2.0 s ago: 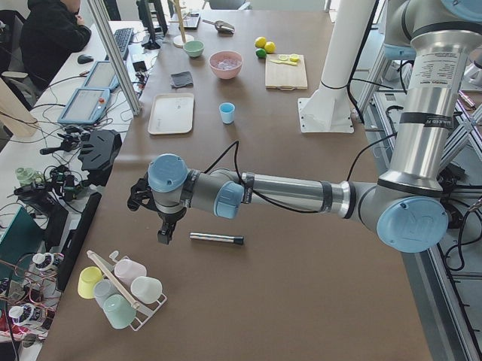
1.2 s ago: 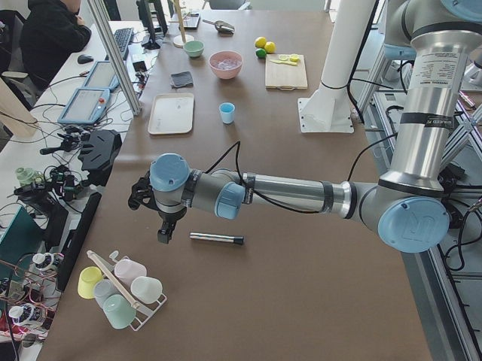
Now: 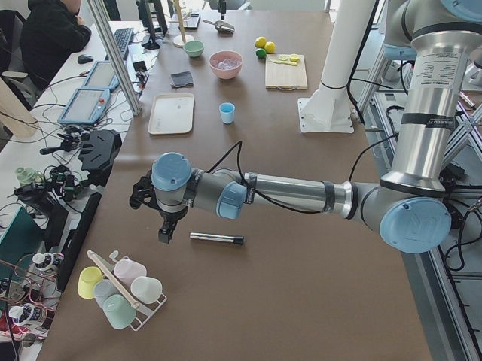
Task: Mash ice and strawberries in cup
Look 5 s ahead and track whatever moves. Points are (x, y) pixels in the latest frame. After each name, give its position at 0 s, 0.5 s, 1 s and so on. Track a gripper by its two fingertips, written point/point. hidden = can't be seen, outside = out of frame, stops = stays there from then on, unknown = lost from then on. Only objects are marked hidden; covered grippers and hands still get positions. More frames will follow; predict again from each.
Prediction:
clear ice cube: (227, 64) (227, 64) (227, 64) (227, 64) (227, 64) (227, 64) (227, 64) (224, 66) (220, 68) (217, 71) (218, 95)
robot's left gripper: (169, 237)/(180, 211) (169, 236)/(181, 211) (170, 236)/(181, 210) (170, 234)/(181, 209) (169, 232)/(181, 207) (169, 231)/(180, 205) (168, 230)/(180, 205) (168, 230)/(180, 205) stops
robot's right gripper: (221, 21)/(218, 14) (221, 37)/(217, 30) (223, 50)/(218, 43) (225, 57)/(220, 50) (225, 60)/(221, 54) (225, 61)/(222, 57) (225, 62)/(222, 58) (224, 61)/(222, 58) (216, 55)/(214, 53) (215, 69)/(215, 66) (217, 93)/(217, 91)

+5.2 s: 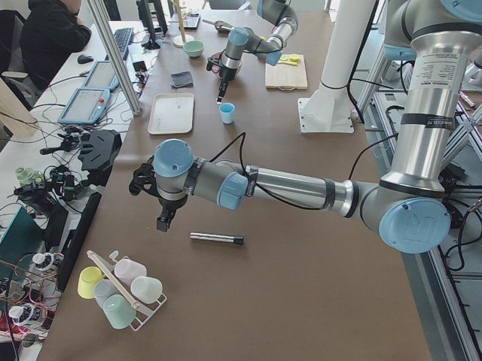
robot's right gripper: (217, 100)/(217, 97) (220, 105)/(220, 102) (223, 105)/(223, 102) (223, 93)/(224, 85) (213, 66)/(213, 58) (212, 64)/(212, 54) (215, 63)/(211, 54) (218, 66)/(214, 58) (219, 66)/(216, 61) stops

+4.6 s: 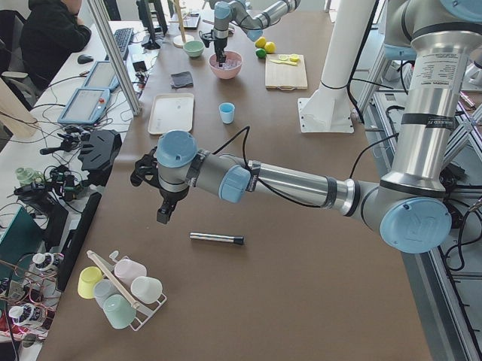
clear ice cube: (223, 67) (223, 67) (223, 67) (223, 67) (220, 68) (221, 78) (226, 92) (229, 103) hidden hidden hidden
robot's right gripper: (219, 65)/(217, 60) (220, 67)/(218, 62) (221, 67)/(219, 63) (220, 65)/(219, 63) (218, 61)/(217, 58) (218, 79)/(218, 76) (224, 97)/(224, 94) (226, 102)/(226, 99) (224, 103)/(224, 100) (223, 102)/(223, 93) (218, 87)/(217, 77)

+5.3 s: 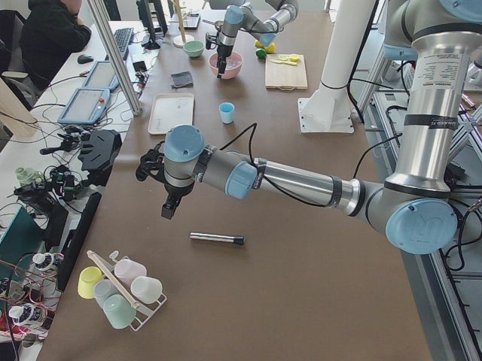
robot's right gripper: (218, 70)/(216, 61) (221, 59)/(219, 49) (222, 60)/(220, 51) (223, 64)/(221, 55) (222, 66)/(220, 59) (220, 64)/(220, 60) (220, 62)/(220, 62) (219, 63)/(217, 56) (219, 65)/(217, 57) (219, 66)/(218, 59) (219, 64)/(218, 61)

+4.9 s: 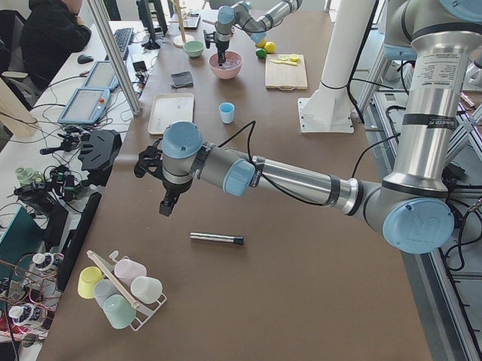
clear ice cube: (221, 67) (218, 65) (216, 66) (216, 84) (222, 103) hidden hidden hidden hidden hidden hidden
robot's left gripper: (169, 211)/(181, 187) (168, 211)/(181, 187) (169, 212)/(181, 188) (168, 212)/(181, 188) (169, 212)/(181, 188) (170, 213)/(182, 189) (169, 210)/(181, 185) (176, 194)/(185, 171) (193, 182)/(200, 162) (208, 176)/(213, 157) (212, 176)/(217, 158)
robot's right gripper: (219, 65)/(218, 61) (217, 61)/(217, 58) (214, 62)/(214, 59) (214, 81)/(214, 79) (221, 101)/(221, 98) (223, 105)/(223, 102) (220, 98)/(220, 91) (221, 75)/(220, 66) (223, 47)/(220, 39) (229, 17)/(224, 9) (234, 1)/outside

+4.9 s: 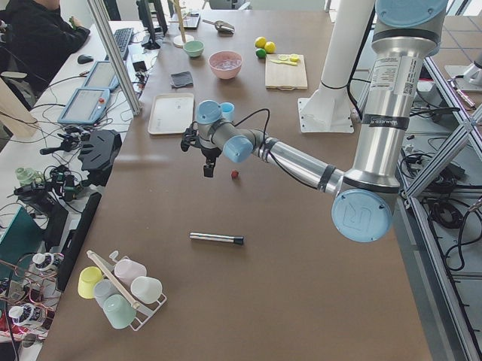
red strawberry: (235, 174) (235, 174) (235, 174) (235, 174) (235, 174) (235, 174) (235, 174) (235, 174) (234, 173) (228, 157) (219, 135)
robot's left gripper: (211, 176)/(217, 158) (212, 176)/(218, 158) (219, 175)/(224, 158) (223, 175)/(229, 159) (223, 175)/(229, 159) (223, 176)/(229, 161) (227, 178)/(232, 164) (230, 179)/(236, 166) (232, 176)/(236, 169) (230, 169)/(232, 163) (216, 131)/(218, 126)

